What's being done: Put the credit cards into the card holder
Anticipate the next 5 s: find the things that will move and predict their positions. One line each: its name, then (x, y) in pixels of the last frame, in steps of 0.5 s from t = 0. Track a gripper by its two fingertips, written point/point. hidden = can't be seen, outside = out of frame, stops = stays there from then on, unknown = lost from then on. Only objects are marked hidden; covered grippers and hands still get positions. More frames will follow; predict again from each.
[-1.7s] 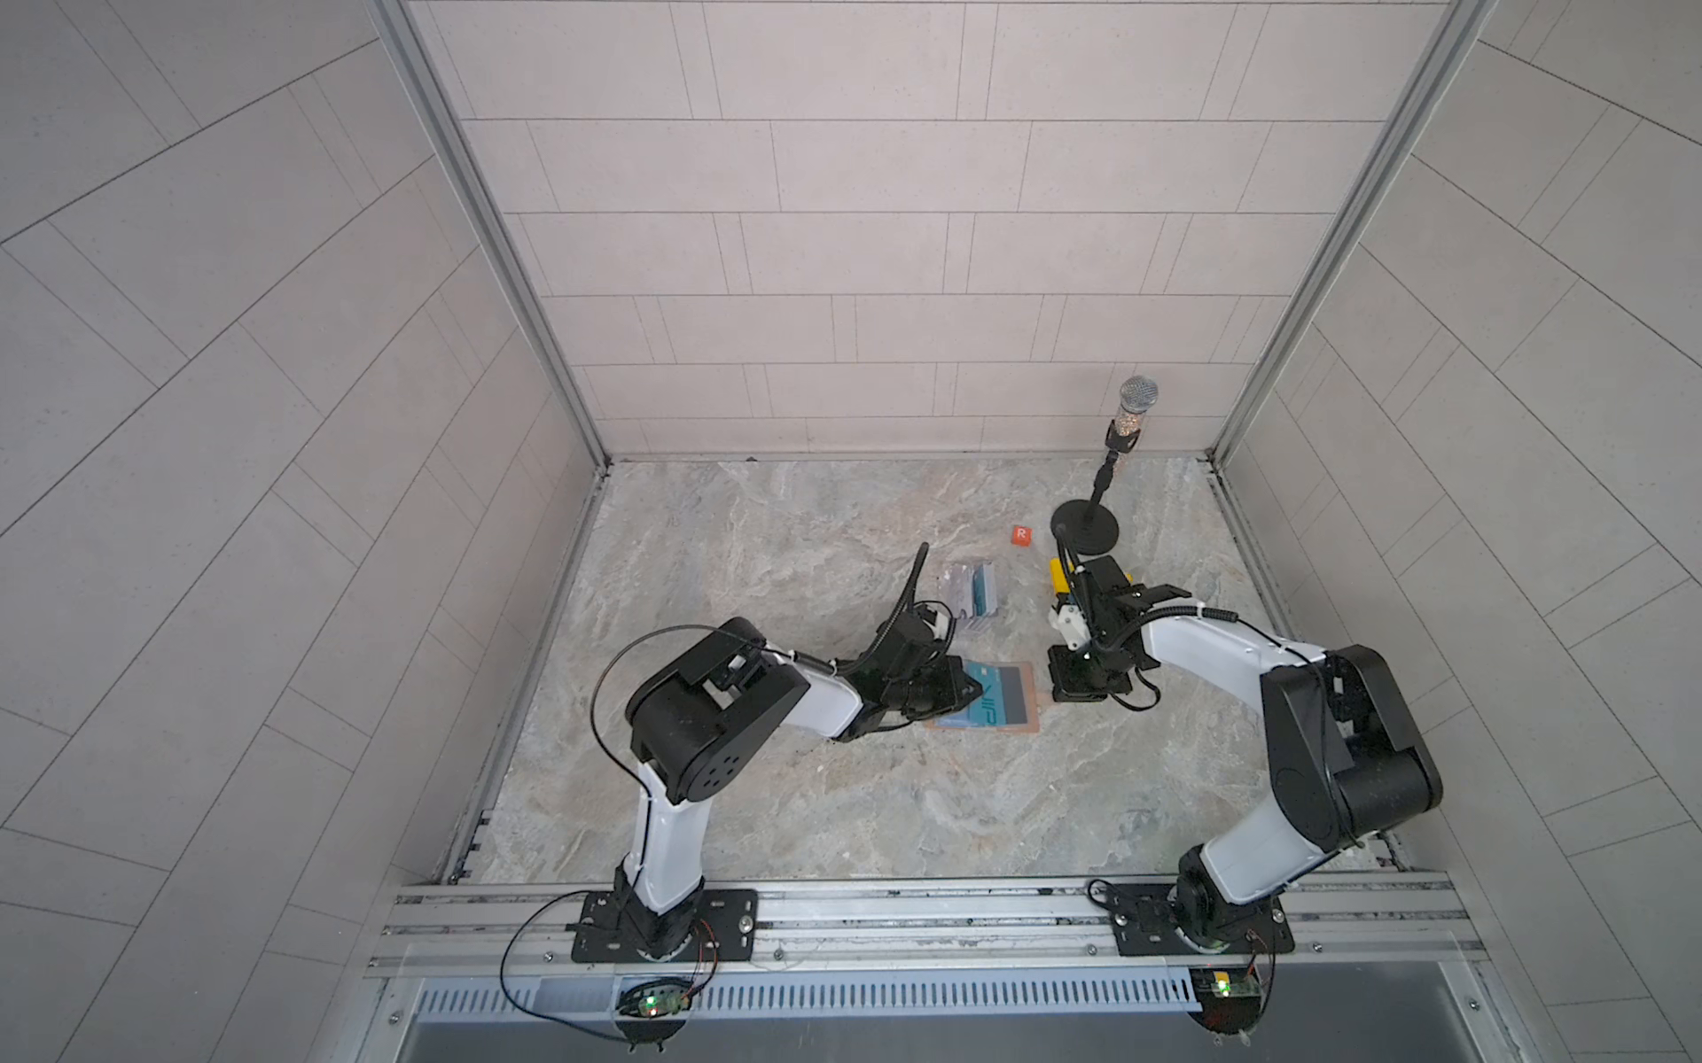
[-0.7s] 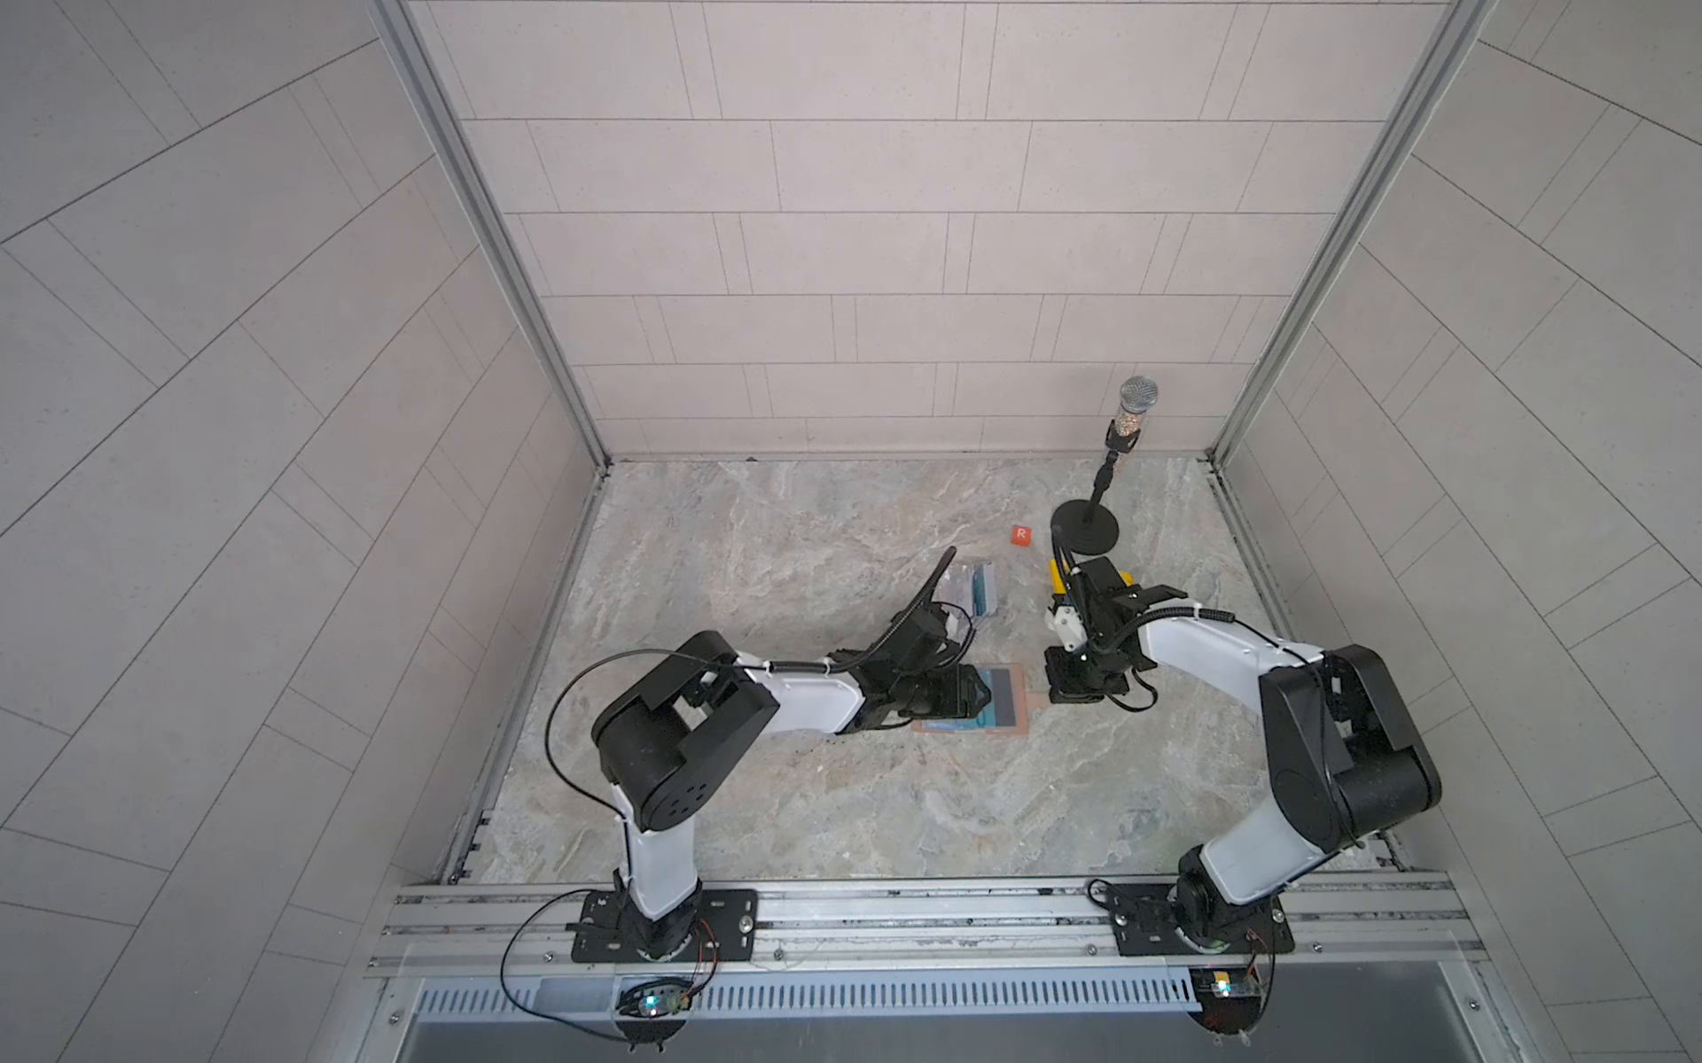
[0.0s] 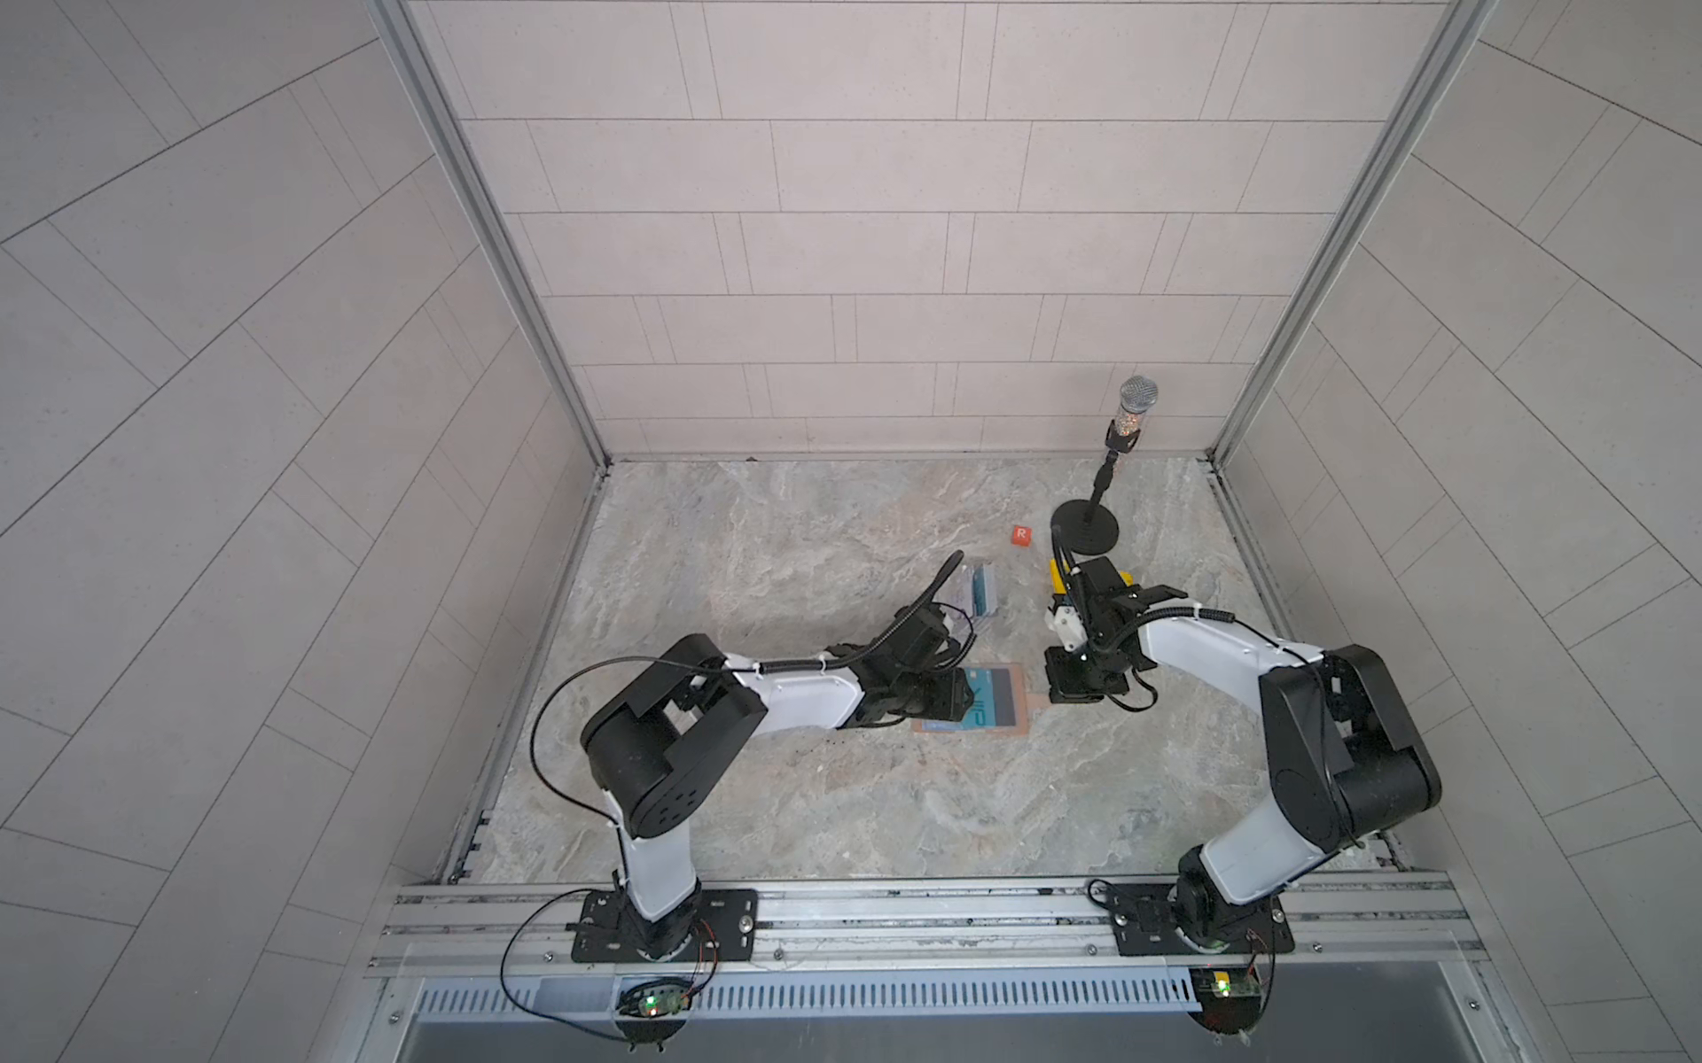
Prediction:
teal credit card: (976, 696) (974, 696) (976, 696) (984, 696) (993, 696) (999, 696) stops
left gripper: (971, 694)/(968, 702) (952, 698)/(949, 706) (956, 699)/(954, 707) (963, 699)/(960, 707) (974, 696)/(971, 704) (981, 696)/(978, 704) (986, 694)/(983, 702) (961, 650)/(956, 662) (932, 606)/(929, 619) (937, 589)/(934, 600) (947, 577)/(944, 585)
right gripper: (1048, 694)/(1050, 702) (1048, 694)/(1050, 702) (1048, 694)/(1050, 702) (1048, 694)/(1050, 702) (1048, 694)/(1050, 702) (1048, 693)/(1051, 701) (1050, 691)/(1053, 699) (1055, 668)/(1058, 678) (1026, 618)/(1031, 631) (998, 593)/(1006, 604) (973, 574)/(984, 582)

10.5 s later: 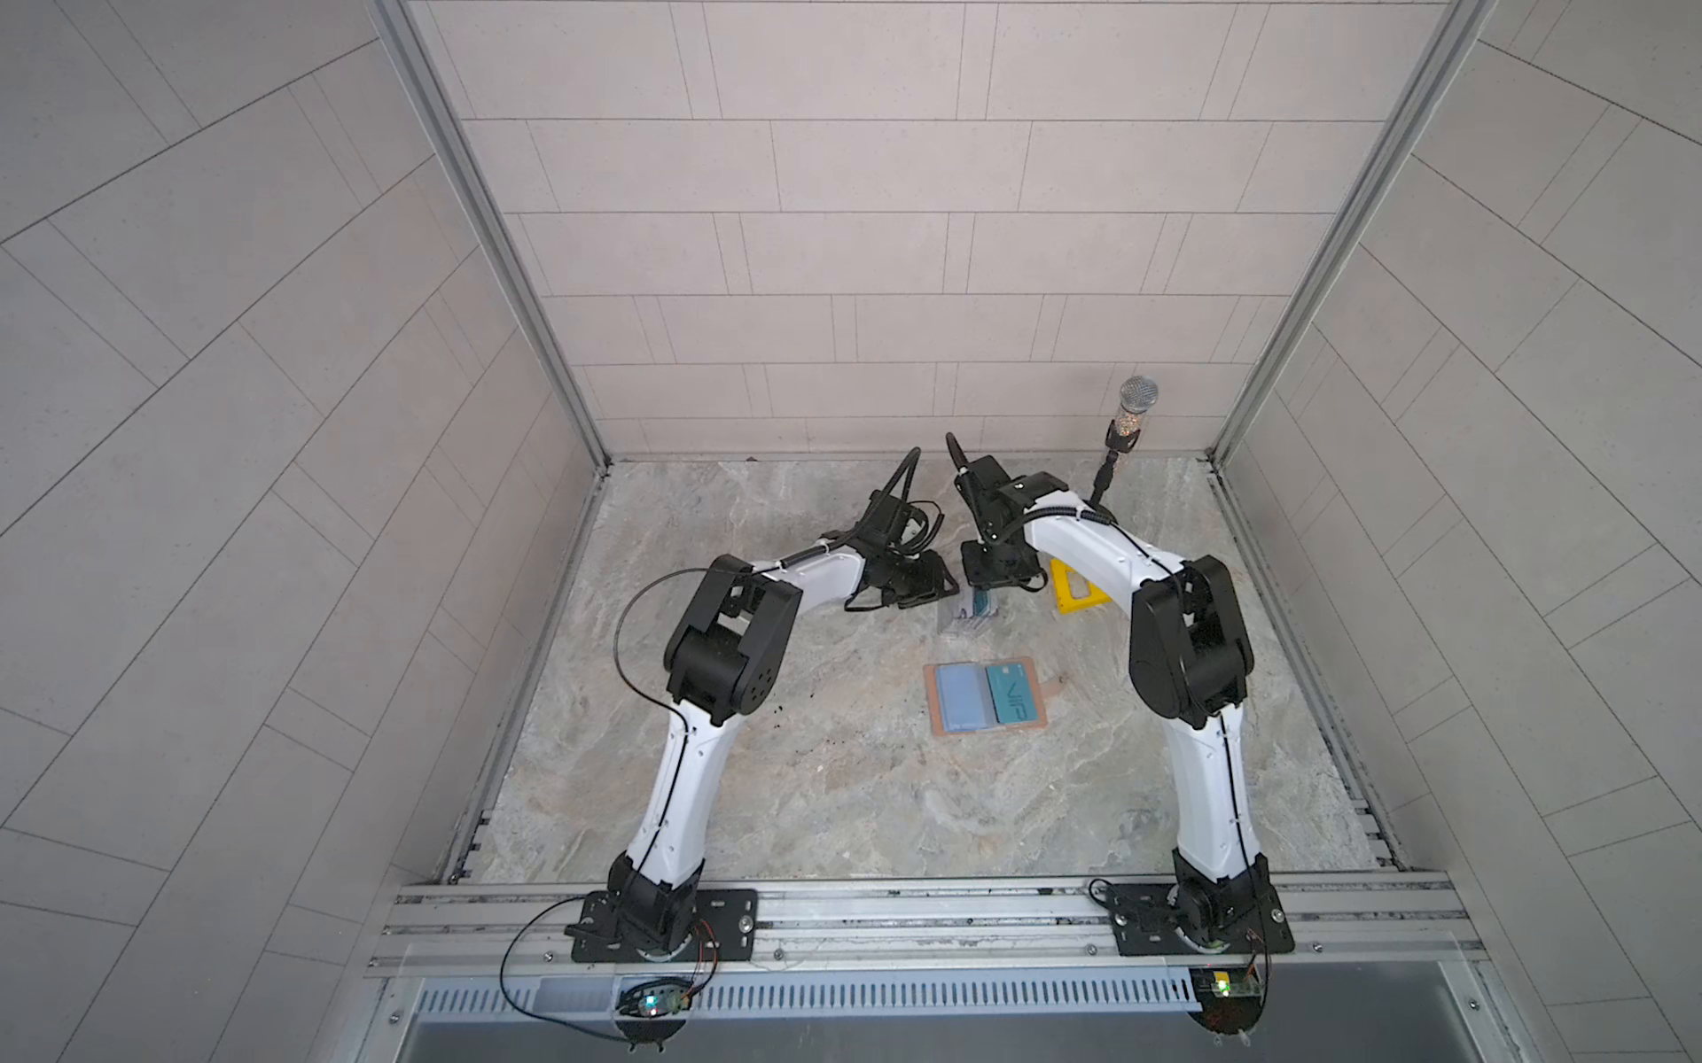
teal credit card: (981, 587) (984, 590) (984, 590) (984, 590) (984, 590) (991, 585) (1007, 606) (1015, 649) (1011, 673) (1002, 678) (997, 682)
left gripper: (957, 585)/(955, 593) (957, 585)/(955, 593) (957, 585)/(955, 593) (957, 585)/(955, 593) (957, 585)/(955, 593) (959, 586)/(956, 594) (956, 609)/(954, 617) (946, 654)/(944, 662) (944, 675)/(942, 683) stops
right gripper: (973, 585)/(979, 587) (973, 582)/(979, 585) (973, 579)/(979, 582) (973, 579)/(979, 582) (971, 577)/(976, 579) (976, 572)/(981, 575) (1002, 595)/(1006, 598) (1019, 642)/(1020, 647) (1019, 667)/(1019, 673) (1008, 673)/(1008, 678) (1002, 677)/(1002, 682)

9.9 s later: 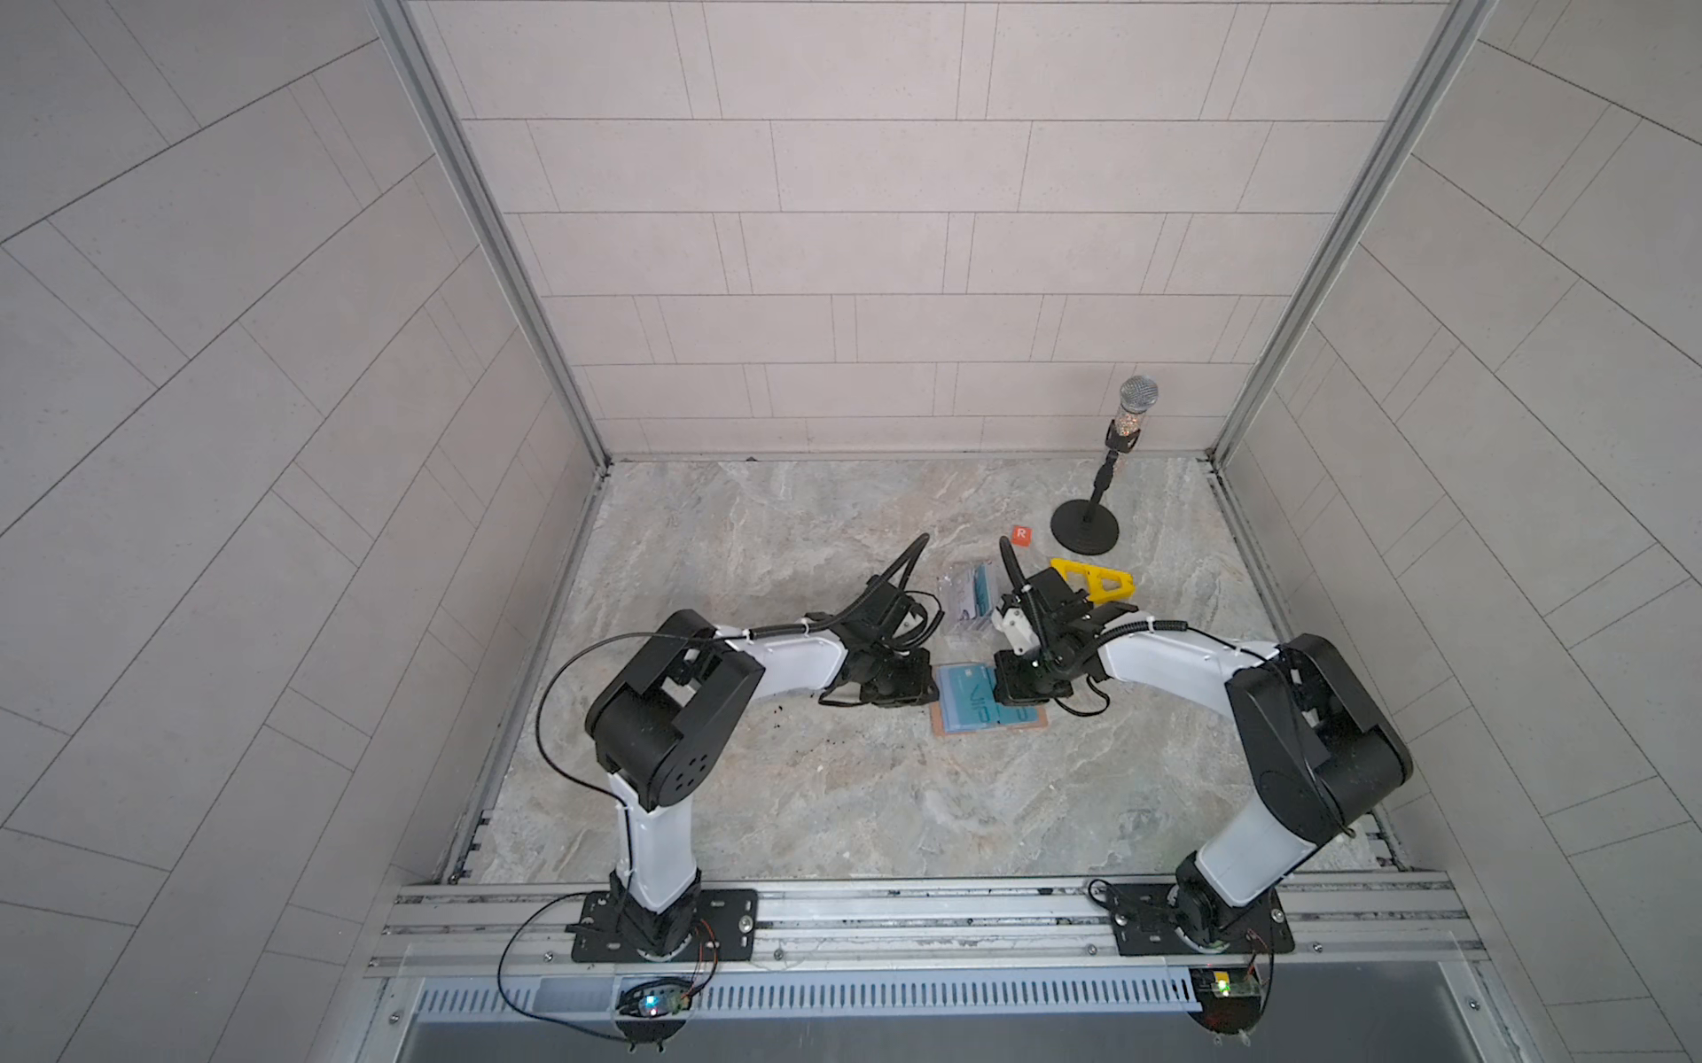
left gripper: (939, 691)/(936, 699) (941, 692)/(938, 700) (943, 693)/(940, 701) (945, 694)/(943, 702) (948, 696)/(946, 704) (949, 698)/(947, 706) (945, 701)/(942, 708) (935, 699)/(933, 707) (925, 692)/(922, 700) (944, 685)/(941, 693) (981, 689)/(979, 697)
right gripper: (995, 694)/(997, 702) (1009, 683)/(1013, 692) (1023, 673)/(1028, 683) (1035, 671)/(1040, 681) (1044, 681)/(1048, 690) (1048, 689)/(1050, 697) (1046, 693)/(1049, 701) (1042, 694)/(1044, 702) (1031, 694)/(1034, 702) stops

